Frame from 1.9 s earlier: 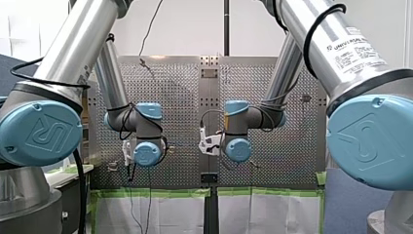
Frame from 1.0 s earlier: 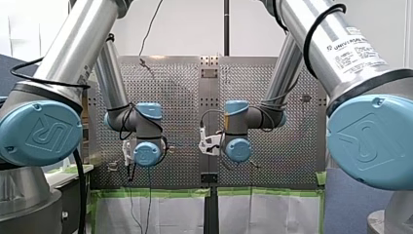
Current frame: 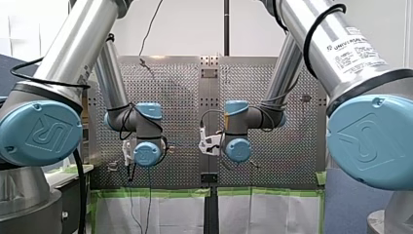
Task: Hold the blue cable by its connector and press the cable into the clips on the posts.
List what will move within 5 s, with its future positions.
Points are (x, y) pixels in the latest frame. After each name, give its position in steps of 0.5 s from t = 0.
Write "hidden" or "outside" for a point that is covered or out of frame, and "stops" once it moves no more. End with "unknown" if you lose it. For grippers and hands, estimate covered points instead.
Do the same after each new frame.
blue cable: (164, 163) (164, 163) (164, 163) (164, 163) (164, 163) (164, 163) (164, 164) (163, 166) (161, 168) (157, 172) (153, 172)
robot's left gripper: (162, 143) (162, 143) (162, 143) (162, 143) (162, 143) (162, 143) (163, 143) (163, 143) (160, 151) (154, 159) (154, 159)
robot's right gripper: (220, 139) (220, 139) (220, 139) (220, 139) (220, 139) (220, 139) (220, 139) (217, 159) (217, 160) (217, 160) (211, 156)

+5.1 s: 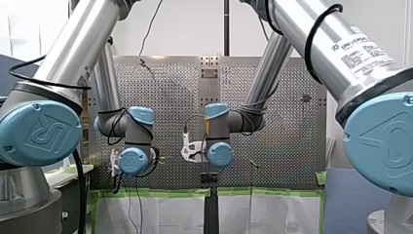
blue cable: (152, 172) (150, 164) (146, 149) (142, 134) (139, 127) (139, 125) (136, 123) (131, 122) (125, 120) (119, 119) (114, 116)
robot's left gripper: (155, 155) (154, 142) (157, 122) (151, 99) (147, 84) (146, 85) (144, 78) (138, 68) (132, 65) (124, 65) (116, 64)
robot's right gripper: (206, 148) (204, 128) (217, 109) (227, 94) (217, 85) (207, 76) (201, 73) (197, 67) (194, 62) stops

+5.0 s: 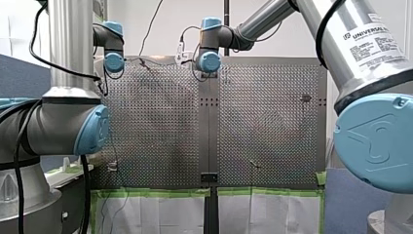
blue cable: (114, 116) (116, 116) (114, 118) (115, 118) (115, 118) (117, 119) (120, 117) (122, 116) stops
robot's left gripper: (116, 64) (122, 67) (122, 70) (122, 66) (125, 67) (127, 69) (129, 66) (130, 68) (129, 69) stops
robot's right gripper: (193, 63) (197, 64) (194, 61) (186, 60) (190, 62) (195, 65) (201, 66) (207, 68) (214, 70) (213, 75) (213, 76)

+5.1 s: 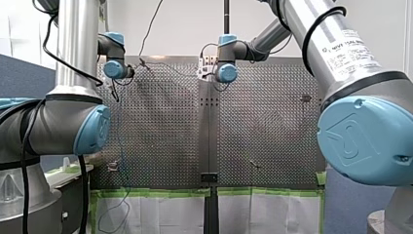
robot's left gripper: (131, 72) (129, 76) (135, 80) (136, 71) (138, 60) (138, 64) (138, 60) stops

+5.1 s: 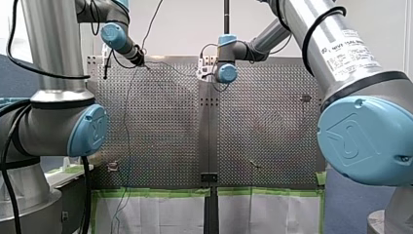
blue cable: (128, 120) (128, 120) (128, 120) (128, 120) (128, 120) (128, 120) (128, 120) (128, 120) (133, 116) (138, 112) (143, 109)
robot's left gripper: (141, 60) (154, 54) (157, 58) (157, 62) (160, 67) (160, 63) (157, 63) (158, 64) (166, 79) (178, 98) (191, 124)
robot's right gripper: (212, 77) (213, 76) (214, 77) (214, 77) (215, 77) (214, 77) (214, 77) (214, 78) (223, 89) (227, 90) (235, 100)

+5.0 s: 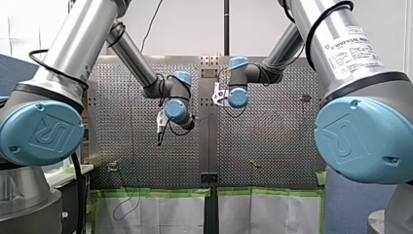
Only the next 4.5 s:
blue cable: (143, 109) (150, 108) (156, 106) (164, 107) (172, 109) (176, 111) (180, 113) (182, 114) stops
robot's left gripper: (191, 124) (192, 127) (196, 136) (208, 144) (216, 159) (222, 170) (225, 175) (229, 170) stops
robot's right gripper: (235, 100) (247, 119) (256, 147) (273, 175) (286, 185) (297, 176) (305, 172) (307, 166) (306, 164) (299, 171)

